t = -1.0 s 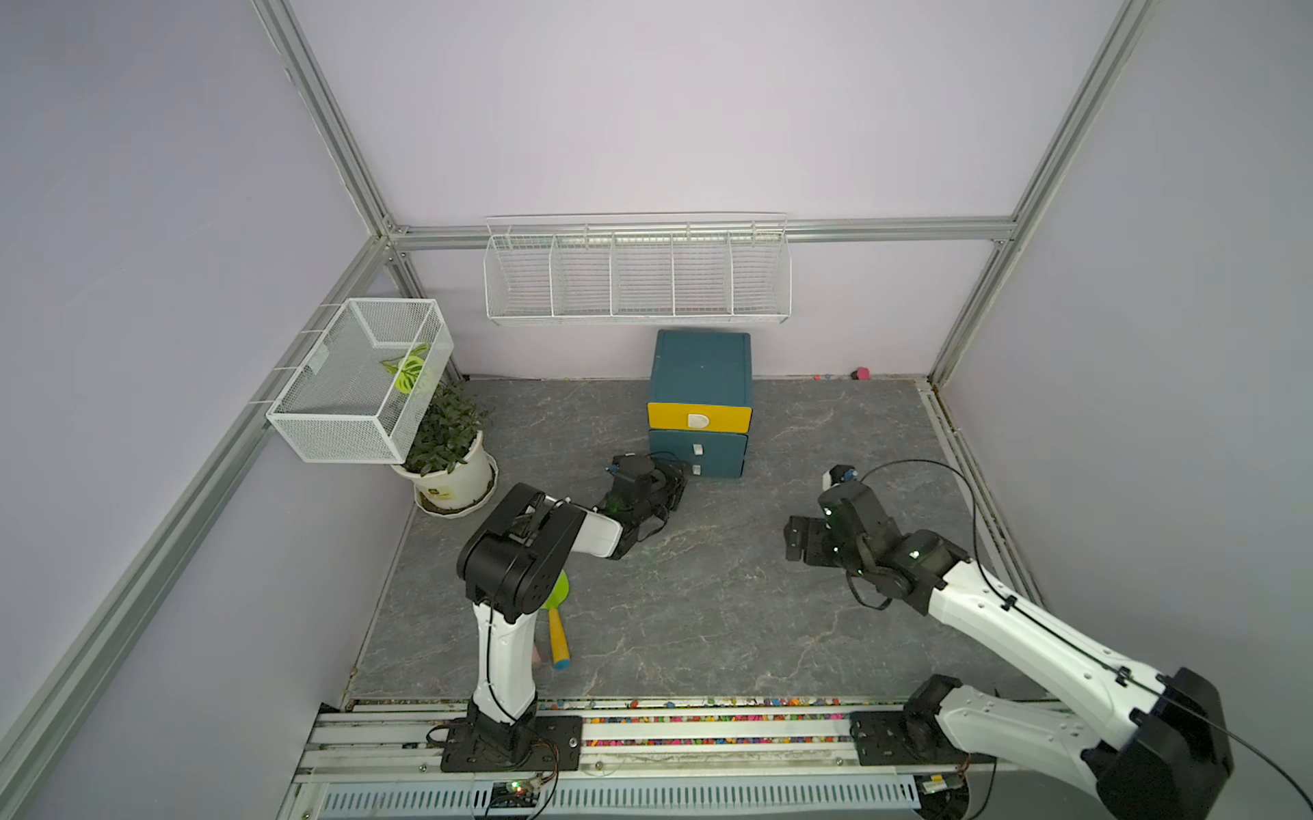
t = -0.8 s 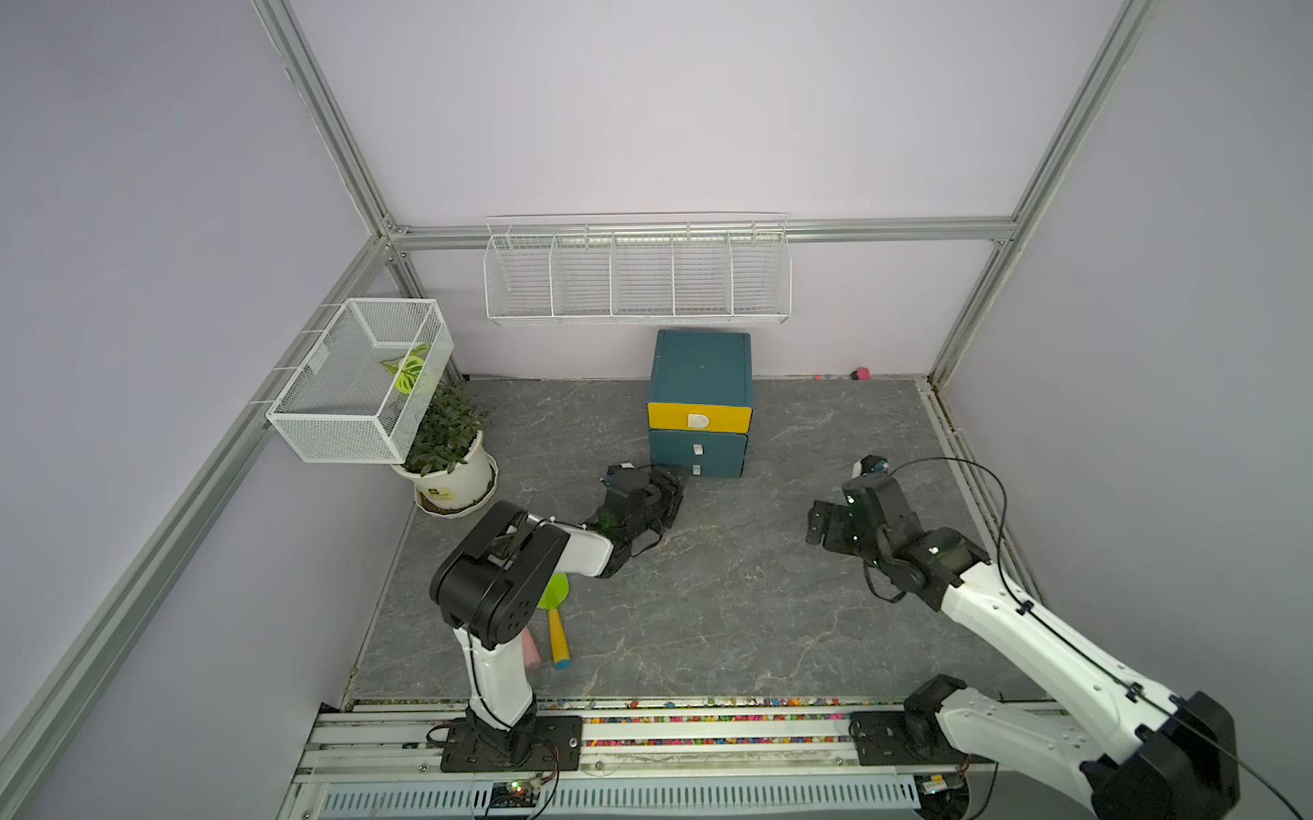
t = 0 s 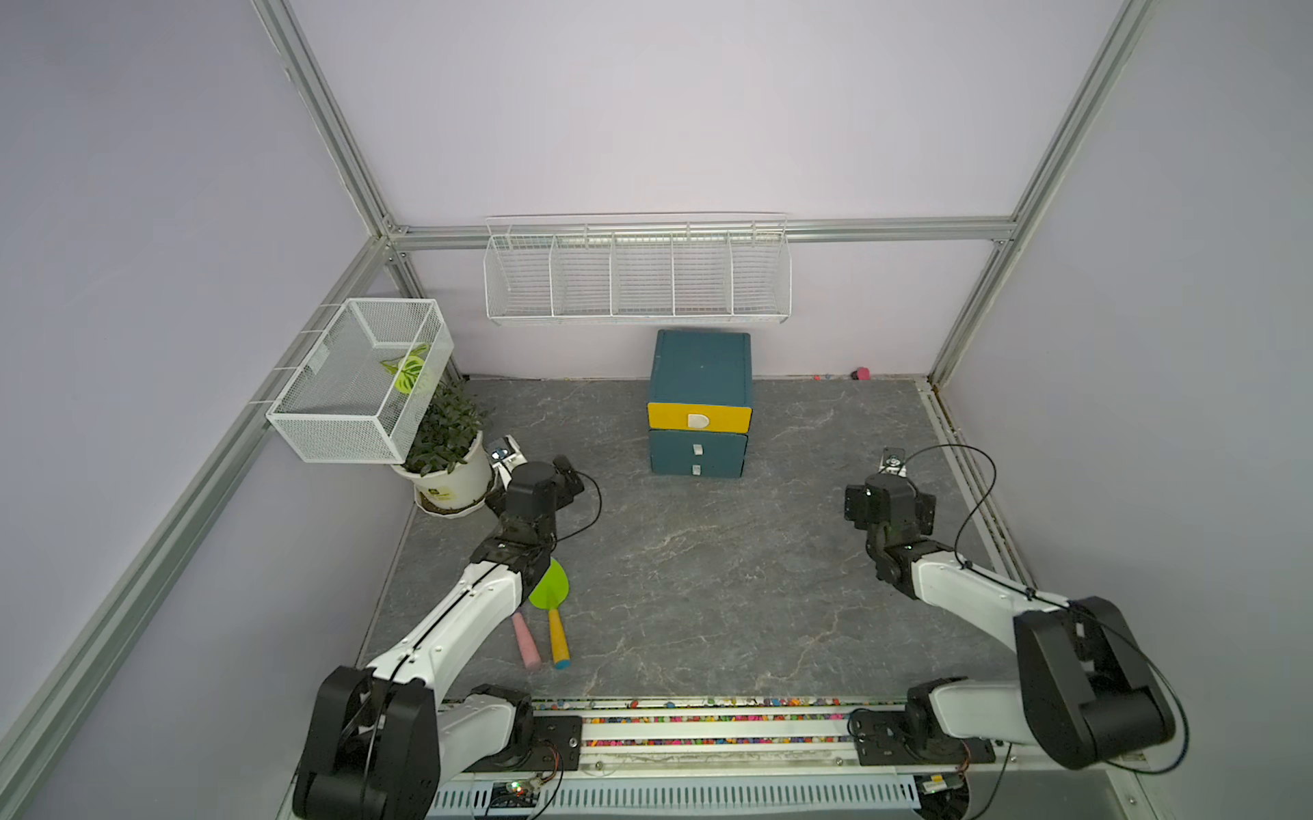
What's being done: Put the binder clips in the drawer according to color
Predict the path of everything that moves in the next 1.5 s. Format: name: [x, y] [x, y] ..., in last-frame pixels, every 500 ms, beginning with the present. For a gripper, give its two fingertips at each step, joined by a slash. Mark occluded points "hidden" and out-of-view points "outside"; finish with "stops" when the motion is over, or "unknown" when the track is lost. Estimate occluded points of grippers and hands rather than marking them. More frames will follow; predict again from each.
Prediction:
left gripper: [525, 463]/[564, 459] [490, 492]/[547, 478] [476, 502]/[536, 481] [474, 502]/[535, 480]

